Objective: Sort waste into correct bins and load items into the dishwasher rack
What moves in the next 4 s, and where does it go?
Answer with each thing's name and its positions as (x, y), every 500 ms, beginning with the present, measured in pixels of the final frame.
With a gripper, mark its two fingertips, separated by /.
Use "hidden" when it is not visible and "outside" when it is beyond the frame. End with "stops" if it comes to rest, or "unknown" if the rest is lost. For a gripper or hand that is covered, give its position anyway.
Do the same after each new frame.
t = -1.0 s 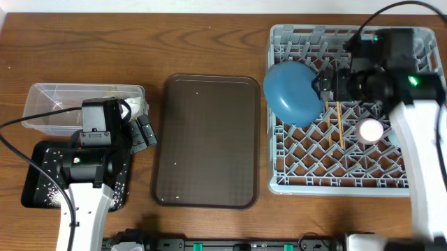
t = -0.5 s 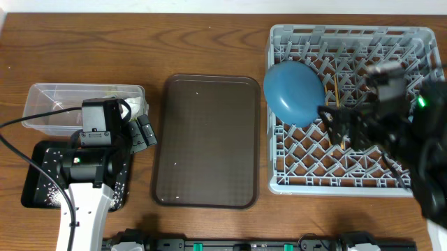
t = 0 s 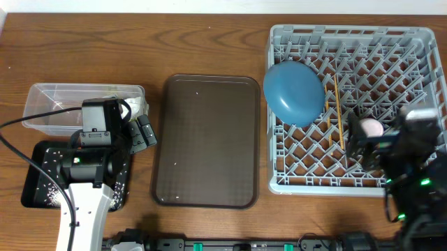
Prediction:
robot's left gripper: (110, 140)/(145, 127) (110, 140)/(145, 127) (110, 140)/(145, 127) (110, 140)/(145, 127) (104, 145)/(141, 132) (97, 153)/(137, 145) (108, 149)/(145, 143) stops
robot's right gripper: (349, 115)/(400, 109) (333, 140)/(376, 138) (327, 140)/(368, 138) (325, 143)/(364, 141) stops

